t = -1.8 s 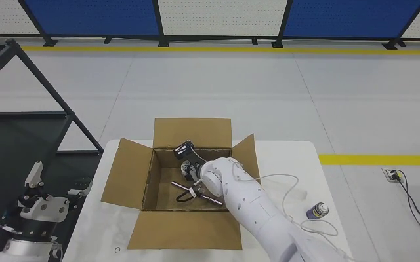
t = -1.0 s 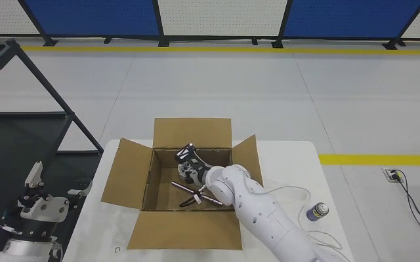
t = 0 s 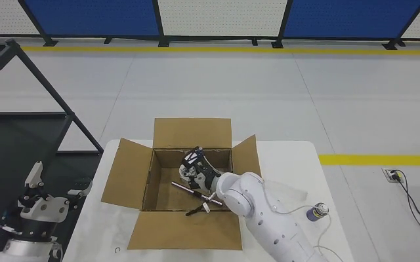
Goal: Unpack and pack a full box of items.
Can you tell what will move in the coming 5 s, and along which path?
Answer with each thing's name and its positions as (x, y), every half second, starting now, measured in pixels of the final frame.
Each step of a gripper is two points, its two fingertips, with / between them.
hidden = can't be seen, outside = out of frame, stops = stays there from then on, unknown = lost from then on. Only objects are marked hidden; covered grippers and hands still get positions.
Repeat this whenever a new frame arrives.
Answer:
round metal hub: (187, 172) (198, 173) (211, 177) (221, 178) (249, 186) (286, 206) (291, 218) (292, 218) (292, 216) (290, 218) (289, 220)
robot's right gripper: (181, 178)/(193, 167) (188, 180)/(200, 166) (205, 186)/(218, 171) (205, 187)/(218, 172) (242, 195)/(258, 177) (285, 217)/(301, 204) (284, 224)/(299, 216) (284, 220)/(299, 216) (283, 218)/(298, 215) (281, 219)/(296, 216) (274, 223)/(307, 216)

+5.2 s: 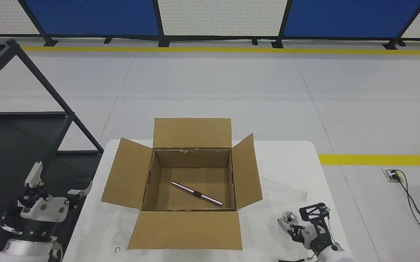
robot's left gripper: (89, 181)/(35, 162) (89, 181)/(35, 162) (89, 181)/(35, 162) (89, 181)/(35, 162) (89, 181)/(35, 162) (89, 181)/(35, 162) (89, 181)/(35, 162) (91, 180)/(37, 162) (93, 179)/(40, 161) (96, 178)/(44, 160) (97, 178)/(46, 159)
robot's right gripper: (276, 221)/(313, 211) (269, 200)/(316, 176) (222, 198)/(260, 157) (213, 201)/(249, 157) (174, 185)/(204, 150) (177, 186)/(205, 159) (177, 187)/(204, 160) (180, 201)/(204, 173) (183, 208)/(206, 180) (181, 212)/(203, 181) (181, 218)/(200, 184)

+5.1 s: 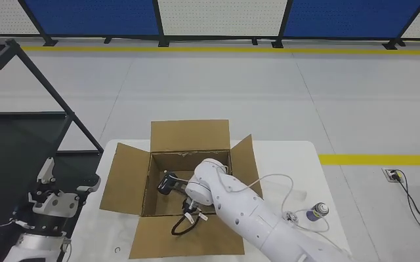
metal rod with black band: (196, 197) (198, 198) (199, 198) (201, 198) (201, 196) (199, 193) (198, 189) (193, 183) (188, 175) (184, 175) (190, 173)
robot's left gripper: (97, 177)/(47, 159) (95, 178)/(44, 159) (92, 178)/(39, 161) (90, 179)/(37, 162) (89, 180)/(34, 163) (87, 180)/(31, 164) (88, 181)/(32, 165) (94, 180)/(41, 162) (95, 180)/(44, 162) stops
robot's right gripper: (181, 219)/(200, 185) (184, 211)/(205, 180) (185, 211)/(204, 183) (190, 210)/(204, 191) (191, 208)/(201, 195) (195, 204)/(199, 199) (196, 191)/(196, 191) (194, 184)/(195, 183) (189, 178)/(190, 177) (185, 179)/(186, 178) (192, 177)/(192, 176)

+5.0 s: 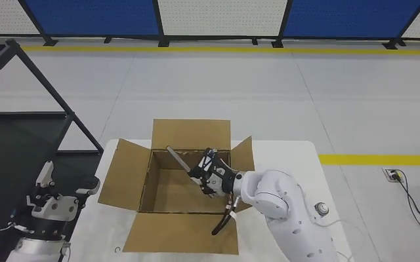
metal rod with black band: (190, 173) (190, 172) (206, 173) (240, 181) (247, 186) (283, 213) (305, 233) (304, 242) (327, 243) (337, 240) (337, 234)
robot's left gripper: (97, 180)/(46, 162) (96, 179)/(44, 161) (99, 178)/(49, 159) (103, 176)/(56, 156) (98, 177)/(49, 157) (108, 176)/(63, 154) (114, 173)/(68, 151) (109, 172)/(60, 150) stops
robot's right gripper: (192, 177)/(192, 176) (192, 176)/(192, 175) (204, 179)/(204, 178) (236, 189)/(236, 187) (236, 189)/(237, 188) (286, 208)/(287, 207) (301, 240)/(301, 240) (301, 246)/(302, 246) (316, 246)/(317, 246) (334, 240)/(335, 240) (334, 236)/(334, 236)

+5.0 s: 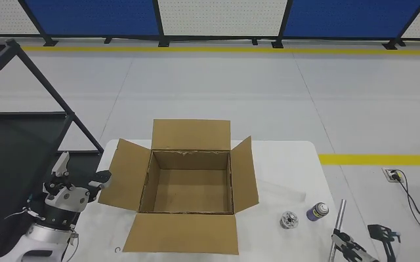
metal rod with black band: (337, 234) (332, 234) (329, 230) stops
robot's right gripper: (334, 236)/(334, 236) (330, 237)/(331, 238) (328, 232)/(329, 232) (326, 233)/(329, 234) (323, 228)/(341, 235) (341, 216)/(366, 226) (351, 218)/(359, 216) (351, 218)/(359, 216) (316, 230)/(343, 228) (311, 230)/(344, 230) (312, 228)/(346, 230)

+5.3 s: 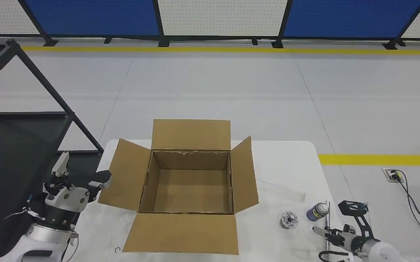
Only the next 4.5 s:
metal rod with black band: (327, 233) (327, 233) (331, 228) (335, 223) (339, 218) (343, 213) (337, 206) (320, 197) (303, 188) (289, 181)
robot's left gripper: (109, 174)/(63, 152) (109, 174)/(63, 152) (109, 174)/(62, 152) (109, 174)/(62, 152) (109, 174)/(63, 152) (109, 174)/(63, 152) (109, 174)/(63, 152) (103, 173)/(53, 153) (93, 178)/(38, 160) (94, 177)/(41, 159)
robot's right gripper: (312, 229)/(347, 231) (314, 226)/(345, 229) (319, 230)/(338, 231) (320, 229)/(335, 230) (330, 226)/(332, 226) (341, 210)/(343, 210) (342, 208)/(343, 208) (314, 191)/(315, 190) (286, 179)/(287, 178) (277, 180)/(279, 178)

